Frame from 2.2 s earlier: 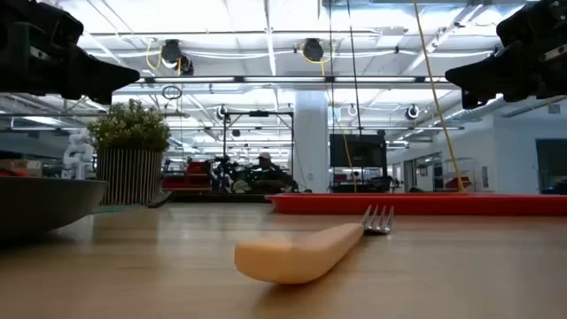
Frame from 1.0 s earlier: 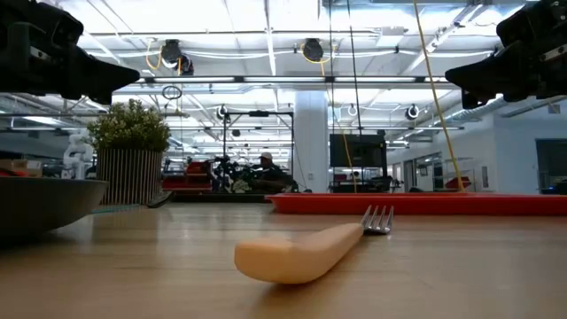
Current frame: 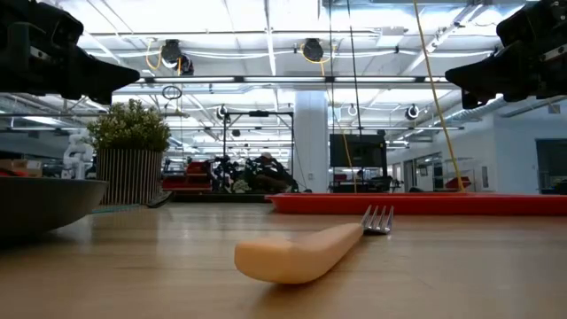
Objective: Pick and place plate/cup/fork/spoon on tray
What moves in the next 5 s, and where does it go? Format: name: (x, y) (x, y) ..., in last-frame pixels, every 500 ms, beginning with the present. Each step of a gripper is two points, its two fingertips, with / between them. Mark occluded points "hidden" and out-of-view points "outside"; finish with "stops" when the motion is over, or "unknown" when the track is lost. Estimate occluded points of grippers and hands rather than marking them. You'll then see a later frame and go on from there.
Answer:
robot's left gripper: (140, 75)/(138, 74) (140, 75)/(138, 74) (140, 75)/(138, 74) (140, 75)/(138, 74) (140, 66)/(139, 65) (135, 25)/(133, 23) outside outside outside outside outside
robot's right gripper: (454, 87)/(454, 87) (450, 62)/(450, 62) outside outside outside (448, 1)/(448, 1) (459, 32)/(459, 32) (474, 16)/(474, 16) outside outside outside

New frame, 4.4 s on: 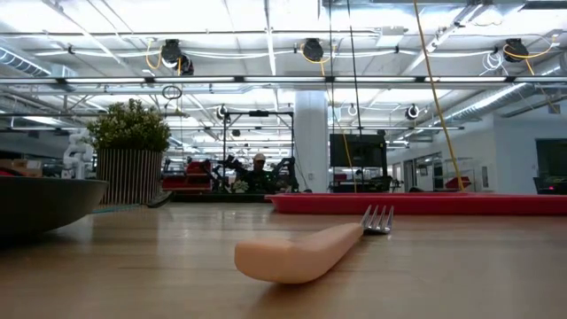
blue textured glass cup: hidden hidden hidden hidden hidden (555, 88) (510, 78) (452, 69) (425, 90) (406, 113) (423, 141)
robot's right gripper: outside outside outside outside outside outside (551, 29)/(550, 30) (457, 58)/(457, 58) (425, 77)/(425, 77) (408, 95)/(408, 95) (423, 119)/(423, 119)

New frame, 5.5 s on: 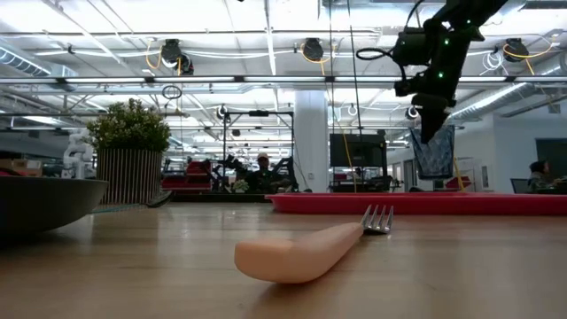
blue textured glass cup: (433, 152) (447, 162) (452, 168) (449, 170) stops
robot's left gripper: outside outside outside outside outside outside outside (274, 16)/(275, 14) outside outside outside
robot's right gripper: (431, 129)/(431, 129) (442, 137)/(442, 137) (445, 143)/(445, 143) (440, 141)/(441, 140) (440, 141)/(443, 140) (432, 139)/(438, 135) (408, 80)/(414, 82) (425, 51)/(413, 63) (425, 57)/(409, 66) (422, 76)/(405, 84) (412, 82)/(397, 89)

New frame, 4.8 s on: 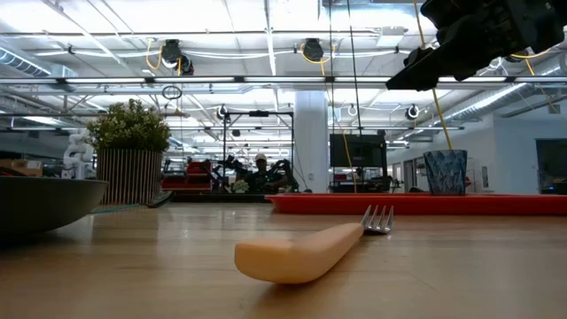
dark grey plate: (31, 206) (27, 206) (30, 206) (43, 202) (80, 180) (178, 149) (275, 119) (345, 107) (373, 125) (387, 153) (394, 164)
robot's left gripper: outside outside outside outside outside (145, 93)/(145, 93) (273, 102)/(273, 102) (330, 96)/(330, 96) (368, 124)/(368, 124) (377, 163)/(377, 163) (382, 176)/(382, 177)
robot's right gripper: (414, 77)/(398, 85) (412, 86)/(396, 92) (412, 86)/(396, 92) (412, 86)/(396, 92) (412, 86)/(397, 93) (429, 64)/(414, 77) (458, 61)/(442, 73) (467, 36)/(451, 51) (463, 22)/(446, 38) stops

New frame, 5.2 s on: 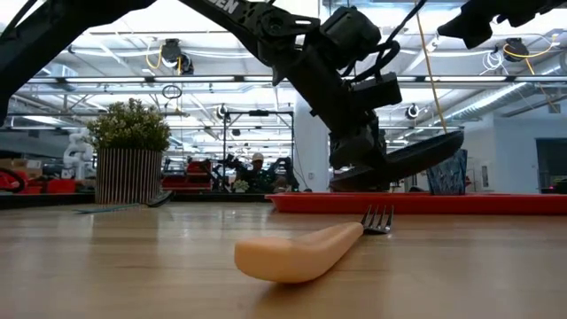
dark grey plate: (398, 163) (406, 191) (406, 191) (406, 191) (406, 191) (414, 191) stops
robot's left gripper: (390, 167)/(390, 168) (393, 162)/(393, 167) (377, 123)/(380, 125) (333, 161)/(337, 162) (330, 178)/(330, 179) (345, 193)/(345, 193) (336, 175)/(336, 175) (352, 102)/(354, 101) outside (421, 30)/outside (383, 143)/(442, 138)
robot's right gripper: (462, 20)/(444, 35) (463, 22)/(445, 37) (466, 27)/(447, 42) (465, 28)/(448, 43) (463, 35)/(445, 49) (464, 36)/(446, 49) (464, 38)/(447, 51) (461, 47)/(445, 61) (490, 4)/(459, 38) (452, 50)/(435, 74) (450, 59)/(433, 81)

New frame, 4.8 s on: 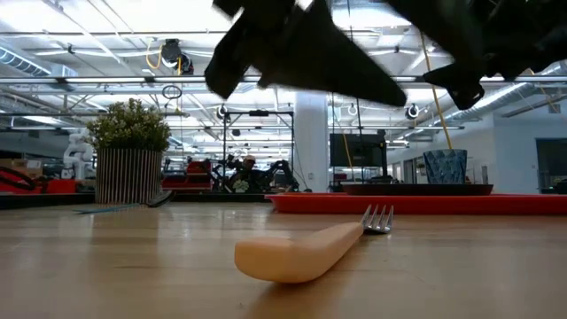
fork with peach handle: (314, 246) (314, 246) (292, 240) (286, 213) (291, 171) (296, 130) (307, 130) (323, 146) (327, 163) (327, 184) (326, 190)
robot's left gripper: (405, 96)/(475, 61) (348, 197)/(397, 203) (308, 240)/(349, 252) (299, 259)/(312, 264) (309, 210)/(317, 211) (329, 134)/(336, 135) (328, 131)/(333, 131) (333, 141)/(338, 139) (328, 158)/(333, 157) (328, 182)/(333, 181) (329, 198)/(333, 197)
robot's right gripper: (448, 54)/(432, 77) (449, 48)/(431, 70) (448, 31)/(427, 53) (448, 32)/(427, 53) (448, 29)/(427, 51) (443, 26)/(424, 43) (429, 40)/(418, 48) (422, 44)/(416, 47) (421, 29)/(417, 30) stops

